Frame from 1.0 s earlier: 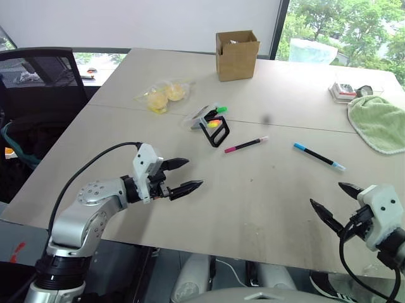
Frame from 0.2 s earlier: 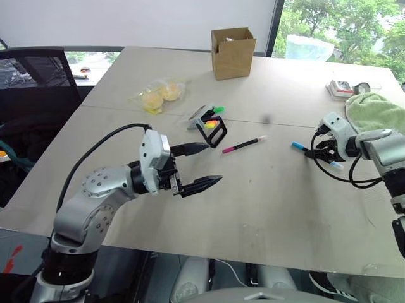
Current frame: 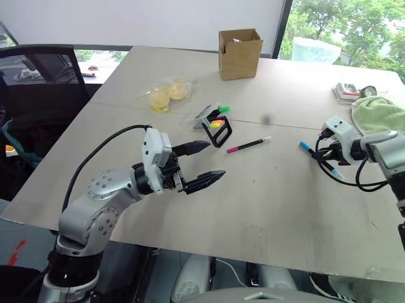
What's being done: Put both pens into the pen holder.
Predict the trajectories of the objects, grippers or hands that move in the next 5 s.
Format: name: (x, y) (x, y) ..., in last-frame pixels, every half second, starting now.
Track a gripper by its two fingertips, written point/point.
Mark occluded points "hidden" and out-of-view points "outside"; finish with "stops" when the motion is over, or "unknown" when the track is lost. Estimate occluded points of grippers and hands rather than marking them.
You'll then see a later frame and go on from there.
black pen with blue ends: (322, 160) (262, 165) (252, 161) (228, 112) (224, 103) (217, 109) (211, 114) (208, 116) stops
black pen with pink ends: (246, 144) (246, 144) (246, 144) (246, 144) (246, 144) (246, 144) (246, 144) (246, 144) (246, 144) (250, 145) (230, 178)
left gripper: (211, 143)/(226, 172) (255, 138)/(260, 139) (254, 135)/(259, 140) (235, 86)/(240, 92) (240, 82)/(244, 89) (239, 90)/(242, 97) (228, 89)/(236, 105) (227, 122)/(240, 146) (233, 143)/(242, 160) (239, 147)/(241, 151) (214, 177)/(215, 182)
right gripper: (318, 151)/(312, 157) (256, 154)/(253, 158) (247, 150)/(244, 154) (279, 128)/(262, 150) (284, 124)/(265, 151) (285, 128)/(265, 155) (284, 131)/(265, 160) (285, 134)/(265, 162) (290, 156)/(270, 182) (301, 158)/(275, 182) (297, 162)/(273, 186)

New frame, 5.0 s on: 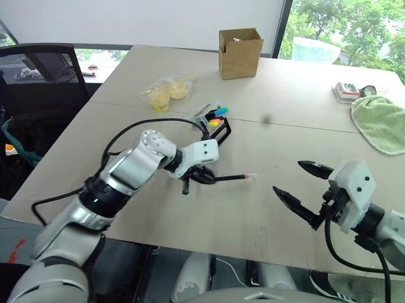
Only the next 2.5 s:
black pen with pink ends: (230, 178) (225, 181) (236, 174) (240, 75) (227, 97) (211, 116)
left gripper: (214, 177)/(215, 182) (231, 179)/(232, 186) (244, 169)/(245, 174) (244, 69)/(245, 75) (235, 76)/(243, 93) (223, 78)/(240, 109)
right gripper: (297, 162)/(273, 186) (299, 185)/(279, 217) (297, 182)/(276, 213) (289, 165)/(270, 196) (289, 163)/(271, 195) (291, 163)/(273, 195)

